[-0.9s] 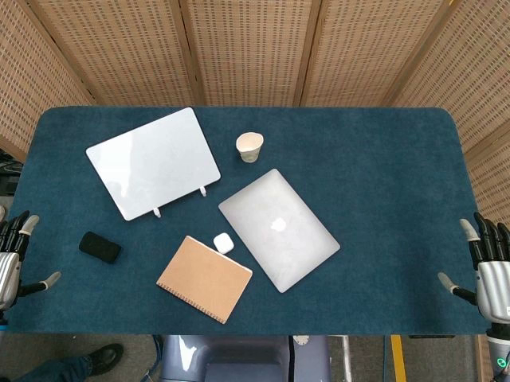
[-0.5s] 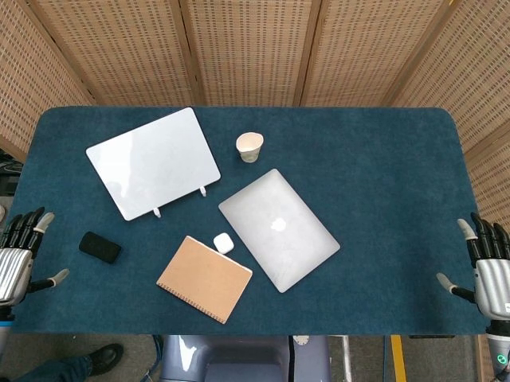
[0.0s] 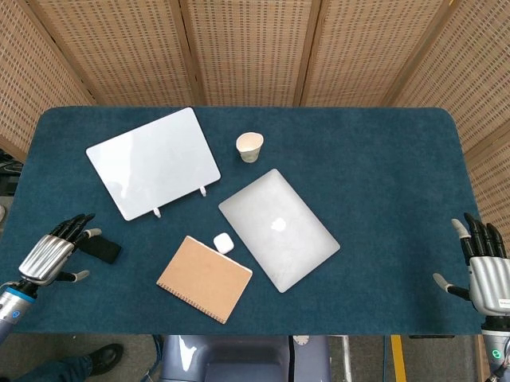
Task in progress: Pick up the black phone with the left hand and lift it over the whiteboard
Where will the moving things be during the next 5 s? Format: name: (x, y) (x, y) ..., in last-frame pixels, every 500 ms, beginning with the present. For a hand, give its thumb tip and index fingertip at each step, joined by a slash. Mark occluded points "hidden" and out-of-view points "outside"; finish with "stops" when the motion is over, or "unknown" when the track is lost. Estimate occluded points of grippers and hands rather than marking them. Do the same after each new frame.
black phone: (100, 247) (100, 247) (100, 247) (100, 250) (106, 232) (121, 190) (138, 163) (139, 165) (133, 165) stops
left robot hand: (88, 273)/(100, 231) (100, 267)/(112, 229) (102, 265)/(113, 235) (107, 268)/(114, 244) (111, 249)/(120, 225) (129, 205)/(142, 186) (145, 177)/(160, 158) (143, 178)/(158, 157) (139, 178)/(151, 153) (138, 177)/(150, 153) (139, 176)/(154, 139)

